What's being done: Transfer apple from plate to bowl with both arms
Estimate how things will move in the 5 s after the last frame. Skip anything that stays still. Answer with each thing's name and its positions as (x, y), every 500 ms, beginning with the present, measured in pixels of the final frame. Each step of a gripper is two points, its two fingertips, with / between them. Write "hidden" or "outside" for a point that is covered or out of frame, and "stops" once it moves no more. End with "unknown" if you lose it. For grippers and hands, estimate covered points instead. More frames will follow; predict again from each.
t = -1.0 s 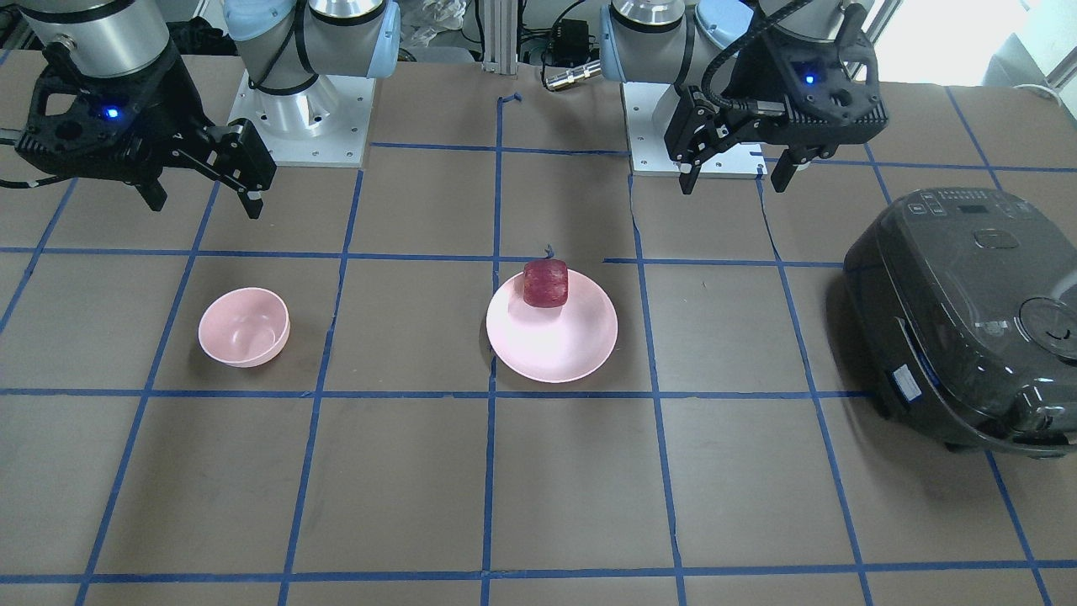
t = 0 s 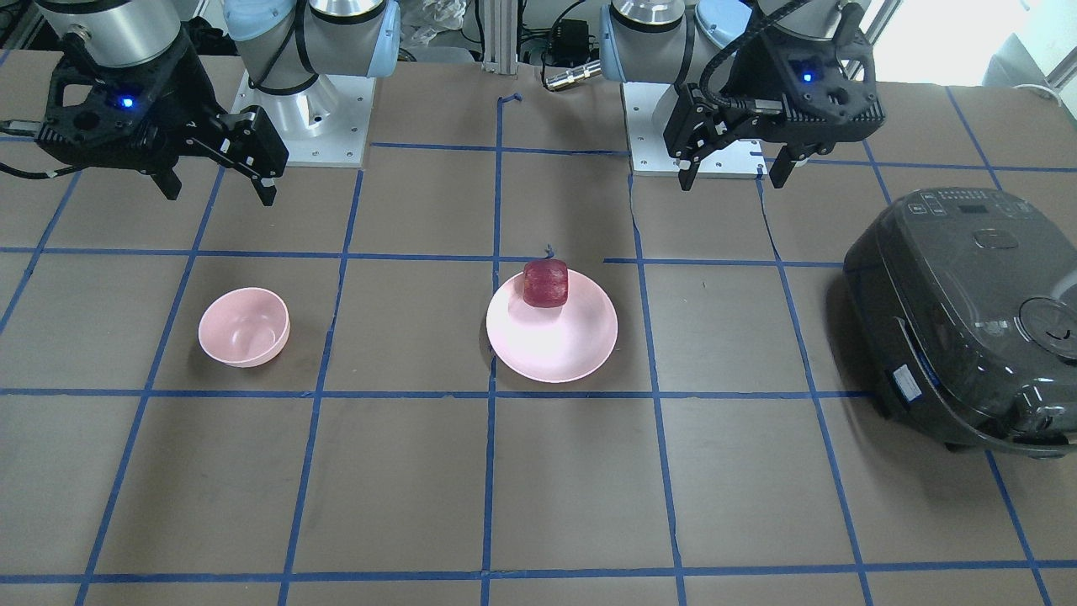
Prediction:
dark red apple: (545, 283) (545, 283) (545, 283) (545, 283) (545, 283) (544, 283) (542, 284) (542, 291) (548, 304) (554, 316) (555, 317)
small pink bowl: (244, 327) (244, 327) (244, 327) (244, 327) (244, 327) (244, 327) (244, 327) (246, 325) (253, 322) (261, 318) (344, 310)
robot's left gripper: (770, 183)/(688, 186) (771, 182)/(688, 185) (768, 183)/(686, 186) (692, 195)/(615, 198) (602, 252)/(537, 258) (577, 271)/(521, 276) (569, 280)/(516, 282) (561, 289)/(518, 290) (567, 301)/(518, 303) (577, 306)/(526, 309) (580, 307)/(529, 310)
robot's right gripper: (269, 199)/(181, 193) (272, 199)/(184, 194) (271, 200)/(184, 194) (273, 199)/(186, 193) (266, 207)/(181, 202) (189, 250)/(115, 243) (202, 303)/(140, 295) (229, 329)/(175, 323) (232, 328)/(206, 325) (235, 317)/(233, 317) (340, 313)/(337, 313)

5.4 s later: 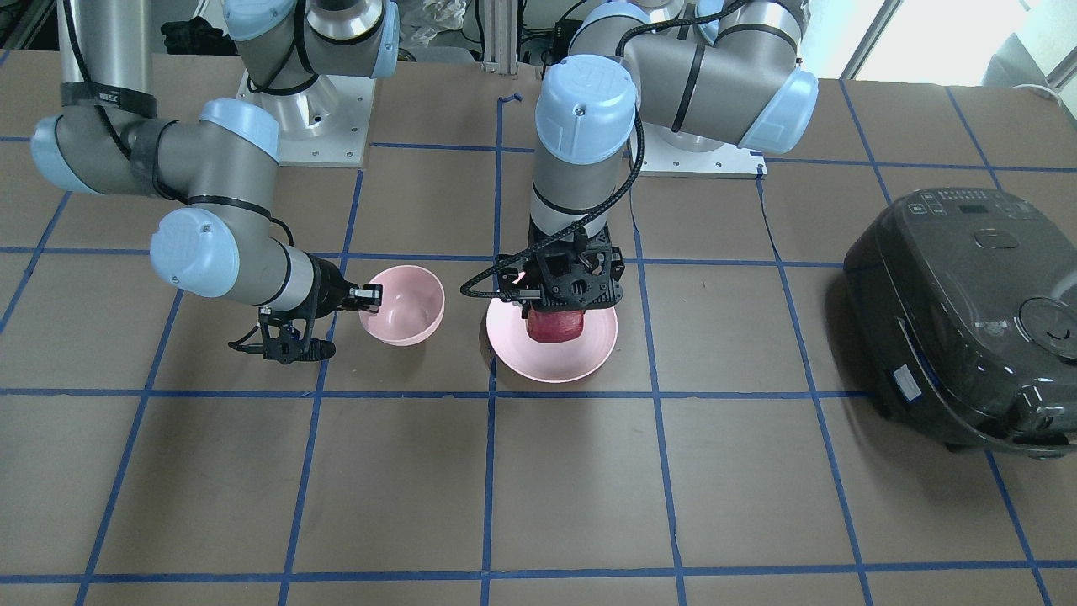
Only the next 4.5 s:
dark red apple: (555, 318) (546, 315) (525, 313) (473, 312) (421, 312) (389, 316) (390, 329) stops
small pink bowl: (402, 305) (398, 313) (395, 320) stops
robot's left gripper: (579, 308)/(529, 312) (569, 305)/(520, 312) (538, 291)/(490, 302) (482, 277)/(437, 291) (418, 291)/(374, 307) (410, 301)/(367, 316) (418, 298)/(360, 317) (465, 280)/(398, 291) (540, 198)/(464, 195) (680, 188)/(599, 182)
robot's right gripper: (373, 305)/(371, 305) (370, 311)/(368, 311) (372, 318)/(345, 317) (329, 330)/(274, 321) (244, 312)/(185, 297) (222, 302)/(161, 286) (213, 303)/(152, 286) (185, 281)/(118, 263) (230, 240)/(153, 226) (273, 211)/(192, 199)

